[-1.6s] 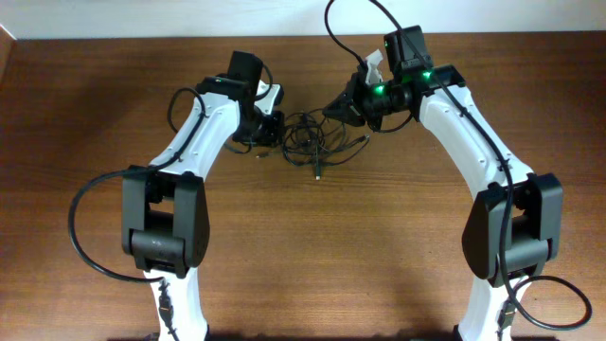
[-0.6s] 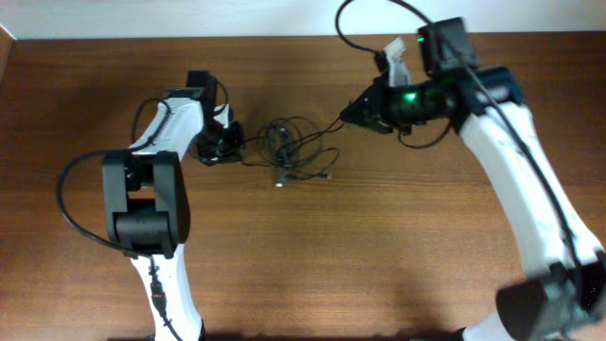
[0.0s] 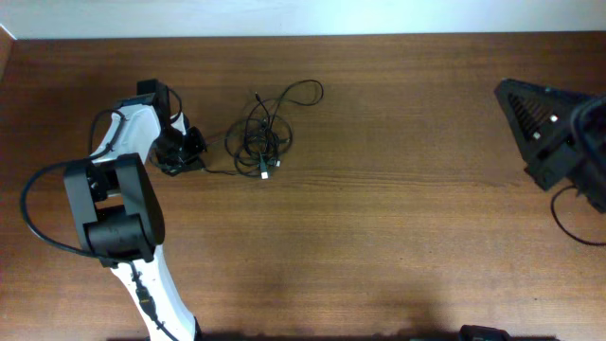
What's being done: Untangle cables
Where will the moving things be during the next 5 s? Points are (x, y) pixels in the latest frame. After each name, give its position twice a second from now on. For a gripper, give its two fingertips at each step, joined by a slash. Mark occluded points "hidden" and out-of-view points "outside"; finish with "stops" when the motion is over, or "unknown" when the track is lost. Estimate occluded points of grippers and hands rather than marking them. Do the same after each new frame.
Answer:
thin black cable: (265, 134) (265, 134) (265, 134) (287, 172) (282, 173) (282, 173) (323, 172) (344, 171) (341, 167) stops
black USB cable with silver plug: (257, 148) (257, 148) (257, 148) (272, 187) (271, 186) (271, 186) (305, 181) (330, 177) (330, 177) (331, 177) (326, 180)
robot's left gripper: (202, 168)/(202, 168) (203, 128)/(223, 119) (247, 127)/(260, 125) (283, 189)/(291, 190) (252, 151)/(267, 150) (246, 166)/(266, 163) (247, 164)/(266, 161) (248, 166)/(264, 164) (273, 202)/(283, 200) (289, 198)/(301, 193) (296, 193)/(313, 189)
robot's right gripper: (502, 83)/(504, 83) (414, 97)/(437, 105) (366, 127)/(393, 135) (374, 131)/(407, 138) (355, 147)/(388, 152) (351, 151)/(384, 151) (426, 172)/(440, 172) (440, 147)/(441, 147) (385, 134)/(385, 134) stops

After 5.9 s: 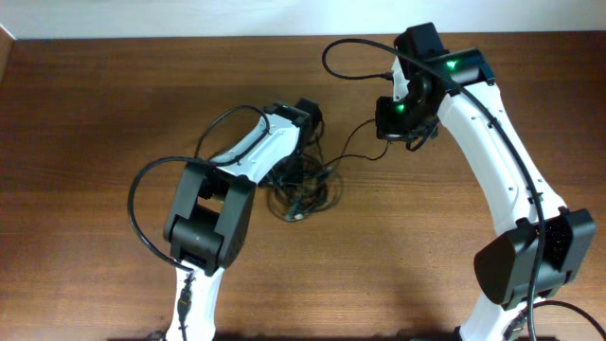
thin black cable: (323, 170) (322, 156) (348, 157) (354, 173) (346, 188) (346, 188) (350, 189) stops
black USB cable with silver plug: (302, 190) (249, 172) (236, 163) (239, 168) (238, 173) (238, 173) (251, 180) (249, 181) (250, 183) stops
robot's left gripper: (264, 187)/(281, 189) (200, 183)/(220, 180) (183, 191)/(204, 181) (173, 197)/(205, 180) (165, 182)/(203, 164) (221, 182)/(241, 177) (260, 189)/(260, 189) (265, 179)/(266, 179) (239, 197)/(240, 197) (251, 202)/(253, 202) (256, 228)/(257, 228)
robot's right gripper: (385, 134)/(385, 134) (443, 108)/(443, 108) outside (550, 142)/(587, 166) (476, 134)/(512, 149) (373, 173)/(407, 171) (346, 182)/(378, 178) (316, 176)/(337, 177) (299, 173)/(319, 177) (293, 174)/(312, 182) (303, 175)/(304, 175)

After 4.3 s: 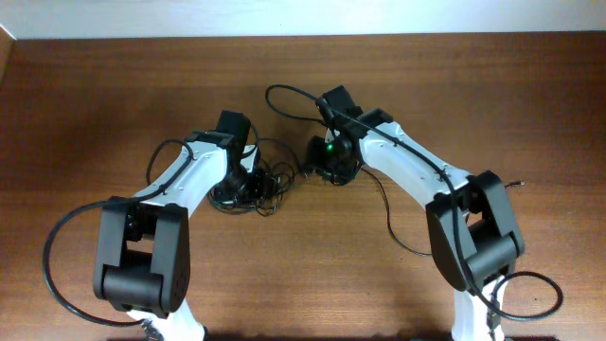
thin black cable: (350, 192) (350, 192) (350, 193) (349, 193) (348, 194) (348, 198) (341, 201) stops
black USB cable with silver plug: (252, 185) (250, 186) (251, 188) (252, 191) (254, 194) (262, 207) (264, 207) (269, 210) (270, 214) (272, 215) (275, 216)
robot's left gripper: (253, 202)/(255, 202) (247, 202)/(249, 202) (231, 222)/(251, 220) (247, 193)/(259, 191) (272, 207)/(272, 207) (264, 240)/(265, 240) (277, 180)/(277, 180) (248, 188)/(248, 188) (262, 190)/(262, 190) (266, 185)/(266, 185) (278, 178)/(278, 178)
robot's right gripper: (302, 169)/(322, 176) (297, 172)/(303, 175) (304, 174)/(304, 174) (304, 174)/(304, 174) (304, 174)/(304, 174) (303, 175)/(303, 175) (303, 174)/(305, 175) (302, 186)/(327, 192) (302, 192)/(315, 191) (320, 203)/(323, 203) (320, 203)/(322, 203)

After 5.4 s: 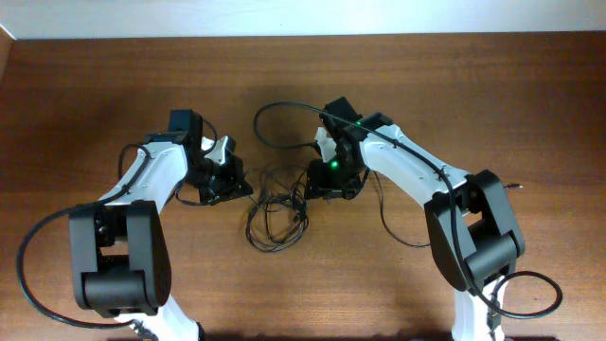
thin black cable: (341, 204) (341, 204) (341, 204) (341, 205) (342, 207) (343, 208) (343, 208) (343, 208) (343, 208) (331, 198) (296, 167)
black USB cable with silver plug: (276, 217) (275, 219) (272, 212) (273, 211) (274, 212) (275, 213) (275, 214) (274, 214) (271, 213) (262, 203) (243, 177)
robot's left gripper: (250, 192)/(250, 192) (259, 188)/(259, 188) (262, 155)/(262, 155) (248, 174)/(249, 173) (216, 174)/(249, 160) (269, 186)/(297, 190) (289, 200)/(307, 203) (299, 197)/(299, 197) (303, 199)/(303, 199) (274, 200)/(274, 200) (243, 159)/(243, 159)
robot's right gripper: (306, 197)/(322, 197) (301, 210)/(317, 210) (300, 208)/(317, 209) (296, 183)/(324, 181) (316, 177)/(333, 182) (312, 190)/(320, 194) (312, 190)/(319, 193) (308, 188)/(318, 193) (305, 189)/(312, 193) (313, 153)/(313, 153) (382, 137)/(382, 137)

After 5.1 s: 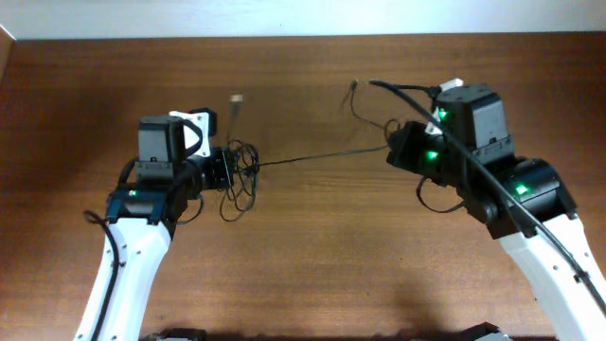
thin black cable: (289, 161) (305, 178) (308, 182) (312, 181) (312, 179) (313, 177) (316, 180) (327, 189) (327, 184) (324, 180) (324, 180)
black USB cable with silver plug: (239, 171) (243, 192) (254, 199) (277, 205) (277, 205) (278, 206) (280, 206) (281, 206) (283, 198) stops
robot's left gripper: (230, 157)/(230, 157) (234, 178)/(235, 178) (247, 192)/(249, 191) (270, 193)/(285, 192) (281, 192)/(290, 191) (295, 189)/(295, 189) (295, 186)/(302, 181) (286, 194)/(287, 194) (276, 167)/(276, 167) (286, 161)/(286, 161) (299, 146)/(299, 146)
robot's right gripper: (393, 137)/(393, 138) (397, 170)/(398, 170) (392, 175)/(392, 175) (381, 162)/(381, 162) (381, 156)/(381, 157) (390, 156)/(390, 156) (380, 161)/(381, 161) (415, 196)/(416, 196) (425, 213)/(425, 213) (397, 196)/(397, 196) (405, 213)/(405, 213)

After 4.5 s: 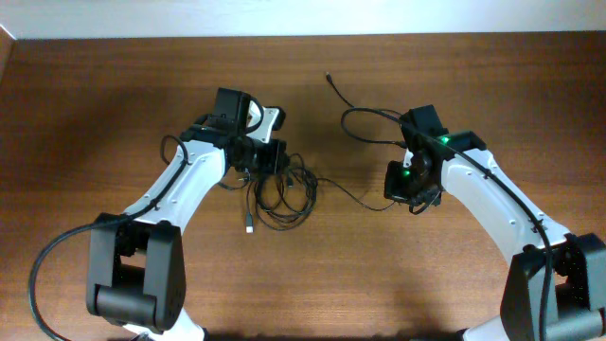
thin black cable: (324, 180) (324, 180) (325, 181) (322, 182) (322, 182) (346, 158) (347, 161) (344, 169) (343, 173) (334, 176) (339, 173)
black USB cable with silver plug: (282, 195) (285, 194) (287, 194) (287, 196) (285, 198) (325, 167) (297, 180) (299, 177) (305, 166) (293, 173) (303, 174)
robot's left gripper: (286, 161)/(286, 161) (299, 146)/(299, 146) (285, 199)/(285, 199) (288, 236)/(291, 236) (288, 188)/(304, 185) (328, 168)/(328, 168) (261, 146)/(261, 146) (299, 168)/(299, 168) (301, 149)/(301, 149) (288, 151)/(288, 151) (294, 153)/(294, 153)
robot's right gripper: (397, 196)/(397, 196) (405, 213)/(405, 213) (382, 182)/(382, 182) (384, 182)/(384, 182) (384, 182)/(384, 182) (384, 180)/(384, 180) (430, 177)/(431, 177) (408, 139)/(434, 147) (329, 166)/(342, 162) (314, 155)/(321, 154) (308, 150)/(311, 150)

